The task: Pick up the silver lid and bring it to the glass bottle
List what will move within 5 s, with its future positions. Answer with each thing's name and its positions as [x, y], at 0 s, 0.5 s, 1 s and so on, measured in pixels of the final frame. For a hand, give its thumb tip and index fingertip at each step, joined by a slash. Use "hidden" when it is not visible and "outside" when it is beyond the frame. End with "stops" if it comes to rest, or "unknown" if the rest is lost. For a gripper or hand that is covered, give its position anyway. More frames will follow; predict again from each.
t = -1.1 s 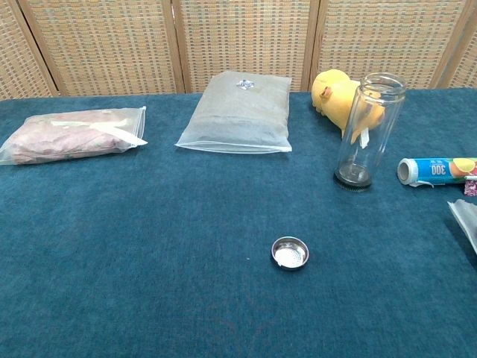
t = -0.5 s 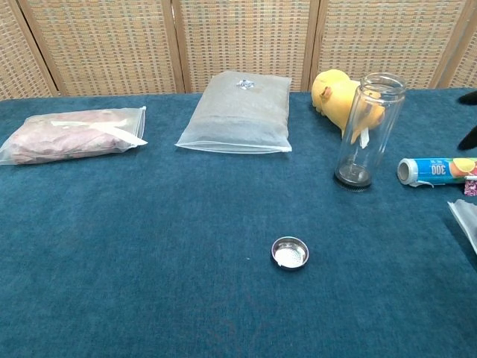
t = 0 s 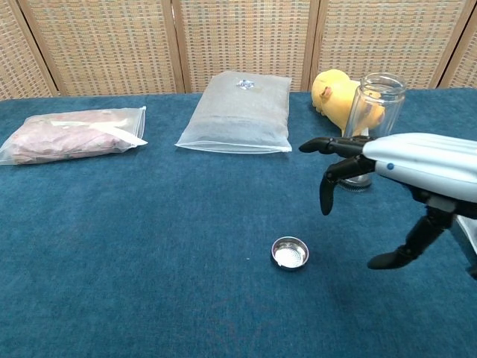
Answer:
round silver strainer lid: [290, 253] [290, 253] [290, 253] [290, 253] [290, 252] [285, 216] [277, 159] [341, 42] [379, 66] [379, 73] [383, 77]
silver and black robot hand: [370, 264]/[326, 213] [315, 258]/[292, 228] [298, 256]/[284, 238] [292, 251]/[285, 241] [294, 252]/[287, 243] [286, 209]/[281, 206] [279, 148]/[274, 146] [344, 27]/[340, 28] [382, 52]/[378, 54] [384, 60]/[380, 62] [388, 64]/[383, 66]

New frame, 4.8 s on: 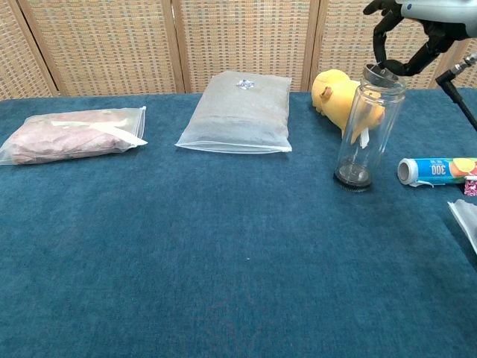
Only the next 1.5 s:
round silver strainer lid: [381, 75] [385, 78] [383, 89] [382, 89]
silver and black robot hand: [386, 64]/[382, 66] [390, 65]/[386, 66] [394, 84]/[359, 23] [399, 48]/[376, 0]

